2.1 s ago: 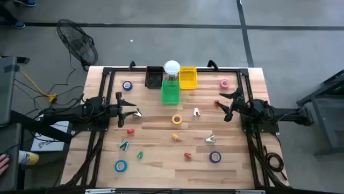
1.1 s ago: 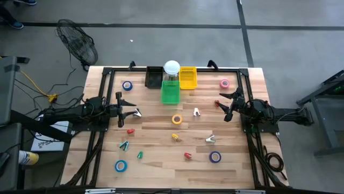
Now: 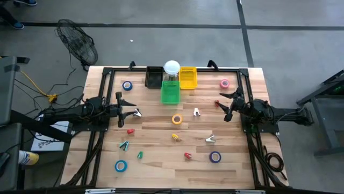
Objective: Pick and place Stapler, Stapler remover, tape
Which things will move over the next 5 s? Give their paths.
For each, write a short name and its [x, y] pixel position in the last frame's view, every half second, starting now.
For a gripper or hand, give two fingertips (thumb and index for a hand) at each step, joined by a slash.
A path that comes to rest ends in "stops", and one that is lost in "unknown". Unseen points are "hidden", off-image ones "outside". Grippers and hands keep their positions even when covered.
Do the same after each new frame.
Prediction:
robot's right gripper: [216, 102]/[219, 94] [219, 94]/[224, 88] [230, 83]/[237, 80] [224, 83]/[231, 80] [224, 79]/[231, 77] [221, 83]/[228, 80] [219, 86]/[225, 83] [217, 86]/[223, 84] [217, 88]/[223, 85] [220, 87]/[222, 86] [219, 87]/[220, 86]

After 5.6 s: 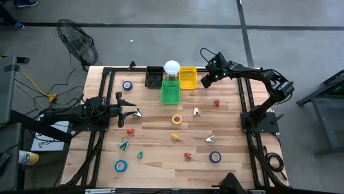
pink tape roll: hidden hidden [195, 66] [192, 69] [189, 72] [188, 74] stops
robot's right gripper: [204, 80]/[204, 80] [196, 73]/[197, 73] [193, 70]/[194, 69] [189, 73]/[189, 72] [188, 78]/[188, 77] [188, 77]/[189, 76] [189, 76]/[189, 74] [190, 73]/[192, 69] [201, 76]/[203, 71] [208, 96]/[210, 92] [204, 104]/[207, 100]

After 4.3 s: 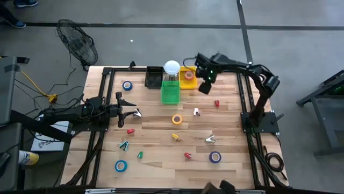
robot's right gripper: [207, 89]/[209, 85] [208, 102]/[210, 98] [200, 106]/[203, 102] [195, 106]/[197, 102] [187, 110]/[190, 106] [181, 116]/[183, 111] [180, 117]/[183, 112] [179, 118]/[182, 113] [180, 117]/[181, 114] [181, 116]/[182, 115] [191, 100]/[192, 99]

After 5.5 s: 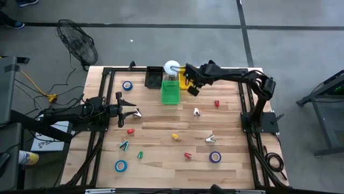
hand on the right: outside [195, 193]/[206, 191] [190, 192]/[203, 185] [189, 192]/[202, 185] [189, 192]/[202, 185] [193, 193]/[205, 187] [199, 193]/[209, 191] outside outside outside outside
robot's right gripper: [198, 82]/[199, 81] [194, 74]/[195, 74] [192, 76]/[193, 76] [191, 79]/[192, 78] [190, 81]/[193, 79] [190, 81]/[195, 77] [197, 81]/[201, 76] [203, 88]/[207, 84] [206, 100]/[209, 94] [215, 118]/[216, 111] [223, 134]/[224, 127]

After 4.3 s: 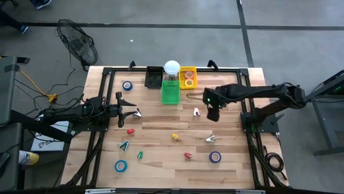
purple tape roll: [215, 157] [215, 157] [215, 157] [215, 157] hidden hidden hidden hidden [197, 108] [196, 86] [194, 78]
robot's right gripper: [210, 110]/[212, 104] [220, 128]/[221, 121] [225, 142]/[227, 136] [220, 151]/[223, 145] [216, 154]/[219, 148] [217, 154]/[219, 149] [218, 153]/[218, 152] [207, 137]/[207, 136] [199, 101]/[200, 100] [199, 84]/[199, 83] [197, 73]/[198, 72]

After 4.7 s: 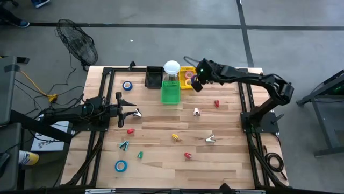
purple tape roll: [195, 80] [193, 76] [190, 73] stops
hand on the right: outside outside [196, 171]/[203, 164] [197, 172]/[204, 165] [198, 173]/[205, 166] [201, 178]/[209, 172] [210, 193]/[219, 192] outside outside outside outside
robot's right gripper: [199, 78]/[200, 77] [195, 70]/[196, 69] [193, 70]/[193, 69] [192, 71]/[193, 71] [192, 72]/[194, 70] [198, 71]/[201, 68] [210, 88]/[213, 85] [215, 100]/[221, 97] [215, 103]/[222, 101] stops

